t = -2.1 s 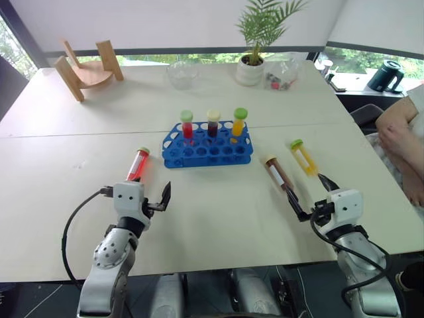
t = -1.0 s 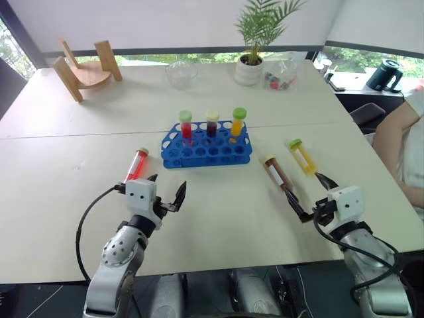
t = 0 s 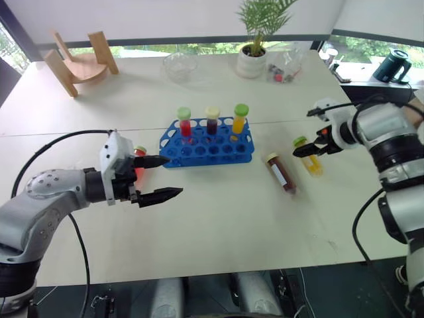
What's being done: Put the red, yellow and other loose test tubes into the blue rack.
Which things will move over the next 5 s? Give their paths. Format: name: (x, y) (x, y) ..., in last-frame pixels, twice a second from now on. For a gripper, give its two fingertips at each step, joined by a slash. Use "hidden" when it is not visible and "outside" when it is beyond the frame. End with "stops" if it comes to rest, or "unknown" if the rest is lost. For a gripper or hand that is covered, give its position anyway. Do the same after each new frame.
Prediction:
yellow test tube with green cap: (308, 156) (306, 154) (292, 91) (244, 130) (235, 128) (233, 127) (235, 140) stops
brown test tube with cream cap: (281, 174) (279, 173) (279, 173) (276, 172) (274, 174) (274, 174) (274, 174) (271, 175) (278, 170) (248, 160) (218, 141)
left gripper: (170, 160)/(184, 189) (171, 165)/(184, 194) (161, 161)/(177, 188) (166, 158)/(183, 185) (167, 162)/(183, 189) (167, 164)/(184, 189) (177, 167)/(193, 193) (185, 170)/(201, 197) (184, 170)/(199, 197) (171, 168)/(187, 194) (159, 167)/(176, 192)
right gripper: (293, 154)/(309, 144) (295, 154)/(306, 146) (280, 88)/(293, 79) (235, 125)/(252, 120) (225, 123)/(242, 118) (224, 126)/(240, 121) (260, 155)/(277, 134) (260, 174)/(273, 164) (262, 169)/(272, 162) (235, 156)/(248, 150) (207, 134)/(222, 129)

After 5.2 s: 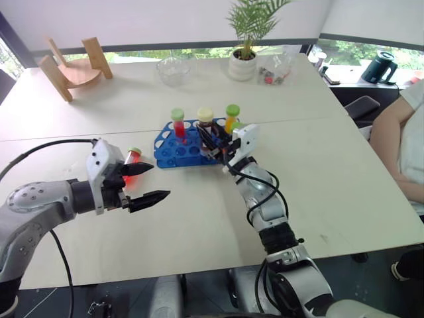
yellow test tube with green cap: (235, 140) (235, 140) (237, 140) (239, 140) (239, 141) (240, 141) (245, 141) stops
brown test tube with cream cap: (206, 133) (207, 132) (209, 134) (211, 141) (210, 144) (212, 144) (217, 144) stops
red test tube with green cap: (128, 168) (128, 168) (129, 168) (131, 167) (130, 168) (132, 167) (147, 140) (176, 121) (191, 130) (192, 134) (191, 140)
left gripper: (154, 166)/(171, 191) (155, 166)/(172, 191) (156, 165)/(173, 191) (142, 150)/(163, 172) (137, 148)/(148, 159) (139, 158)/(142, 163) (147, 135)/(157, 140) (170, 115)/(186, 119) (186, 124)/(200, 129) (186, 129)/(200, 134) (175, 136)/(191, 149)
right gripper: (196, 125)/(212, 121) (196, 122)/(213, 119) (199, 125)/(215, 121) (201, 147)/(221, 133) (224, 174)/(232, 141) (240, 186)/(238, 143) (242, 185)/(242, 142) (241, 181)/(245, 141) (238, 179)/(244, 139) (237, 178)/(244, 139) (241, 182)/(249, 144)

